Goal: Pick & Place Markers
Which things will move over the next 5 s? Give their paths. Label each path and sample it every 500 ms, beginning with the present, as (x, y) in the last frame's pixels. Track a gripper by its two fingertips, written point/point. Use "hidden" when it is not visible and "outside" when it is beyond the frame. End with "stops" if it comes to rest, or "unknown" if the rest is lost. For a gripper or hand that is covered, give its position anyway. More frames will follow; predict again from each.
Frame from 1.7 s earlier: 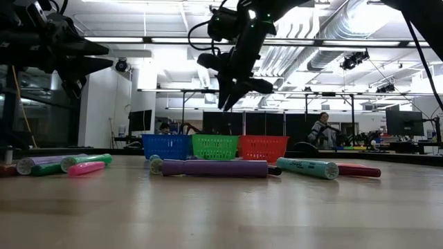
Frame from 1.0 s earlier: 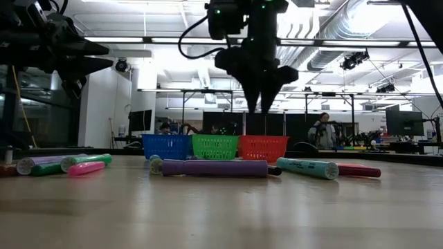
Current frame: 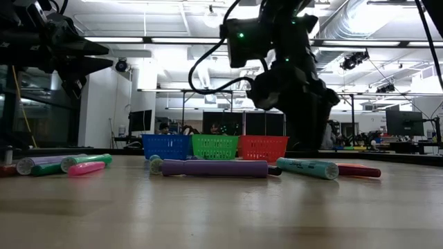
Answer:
grey marker with dark red cap: (336, 169) (336, 169) (336, 169) (337, 169) (338, 169) (327, 161) (293, 141) (250, 122) (222, 116) (220, 130) (217, 144)
robot's right gripper: (312, 150)/(319, 150) (316, 171)/(324, 171) (325, 184)/(330, 181) (327, 189)/(332, 186) (329, 190)/(331, 189) (321, 175)/(322, 174) (277, 131)/(279, 131) (223, 109)/(224, 109) (220, 109)/(222, 110) (220, 128)/(221, 129) (217, 127)/(223, 130)

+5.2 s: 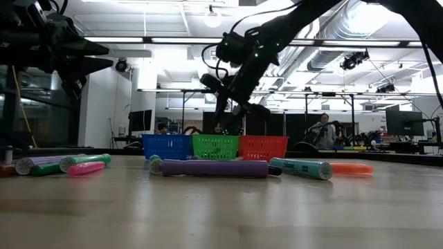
orange highlighter: (341, 168) (341, 168) (341, 168) (341, 168) (341, 168) (341, 168) (341, 168) (342, 167) (341, 167) (304, 146) (269, 126)
robot's right gripper: (213, 124)/(220, 128) (225, 109)/(232, 113) (272, 106)/(278, 107) (309, 118)/(313, 118) (331, 143)/(336, 144) (334, 169)/(338, 168) (340, 184)/(342, 183) (343, 185)/(344, 184) (336, 176)/(337, 176) (300, 150)/(301, 150) (258, 122)/(260, 123)

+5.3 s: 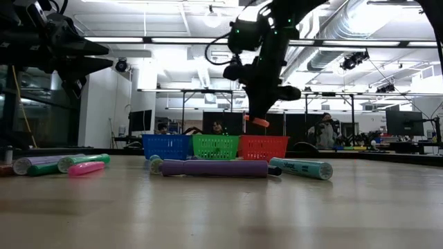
orange highlighter: (257, 121) (259, 125) (263, 136) hidden hidden hidden hidden hidden hidden hidden hidden
robot's left gripper: (112, 63)/(108, 52) (112, 63)/(108, 52) (114, 64)/(111, 54) (114, 64)/(111, 54) (114, 64)/(111, 53) (113, 36)/(108, 24) (117, 15)/(111, 3) outside (130, 0)/outside outside (115, 1)/outside
robot's right gripper: (253, 122)/(254, 123) (255, 124)/(256, 124) (260, 138)/(264, 139) (254, 130)/(262, 133) (252, 89)/(259, 94) (271, 75)/(279, 81) (294, 76)/(302, 83) (326, 117)/(341, 129) (329, 91)/(343, 105) (291, 92)/(308, 99) (287, 126)/(307, 128)

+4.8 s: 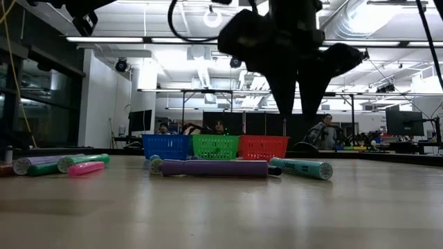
teal Sharpie highlighter: (301, 168) (301, 168) (301, 168) (300, 168) (298, 168) (296, 168) (274, 124) (252, 79) (228, 35) (211, 6) (209, 1)
robot's left gripper: outside outside outside (108, 1)/outside (108, 3)/outside (108, 6)/outside (108, 6)/outside (116, 3)/outside outside outside outside
robot's right gripper: (291, 119)/(310, 121) (296, 148)/(317, 148) (291, 159)/(313, 159) (291, 173)/(312, 172) (294, 186)/(313, 184) (305, 188)/(312, 187) (318, 172)/(325, 171) (279, 104)/(285, 106) (220, 30)/(224, 33) outside outside

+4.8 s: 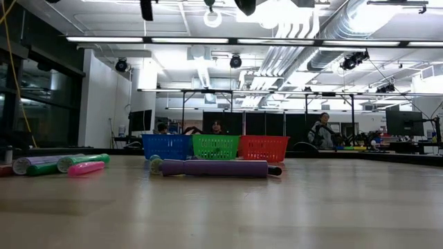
teal Sharpie highlighter: (209, 1) (209, 1) (194, 22) (179, 43) (172, 76) (166, 112) (163, 134) hidden hidden hidden hidden
robot's left gripper: outside outside outside (190, 34)/(193, 31) (180, 90)/(183, 88) (174, 125)/(177, 124) (168, 139)/(172, 138) (166, 135)/(178, 132) (176, 87)/(184, 82) (159, 46)/(165, 39) (134, 32)/(135, 20)
robot's right gripper: outside outside outside (250, 28)/(259, 35) (260, 39)/(269, 44) (263, 42)/(272, 46) (265, 44)/(274, 47) (265, 44)/(274, 47) (264, 42)/(273, 48) (241, 52)/(254, 62) (203, 70)/(220, 84)

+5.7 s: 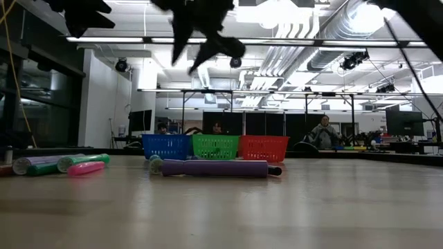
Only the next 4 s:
grey marker with bright red cap: (253, 164) (253, 164) (253, 164) (253, 164) (253, 164) (254, 164) (255, 164) (246, 143) (235, 118)
robot's left gripper: (114, 25)/(111, 11) (105, 27)/(100, 12) (105, 27)/(100, 13) (104, 29)/(99, 14) (103, 29)/(98, 15) (101, 32)/(96, 18) stops
robot's right gripper: (174, 66)/(188, 74) (228, 137)/(243, 136) (237, 165)/(252, 163) (239, 177)/(254, 175) (244, 178)/(253, 176) (249, 178)/(251, 178) (248, 178)/(249, 178) (242, 152)/(243, 152) (231, 117)/(233, 117)

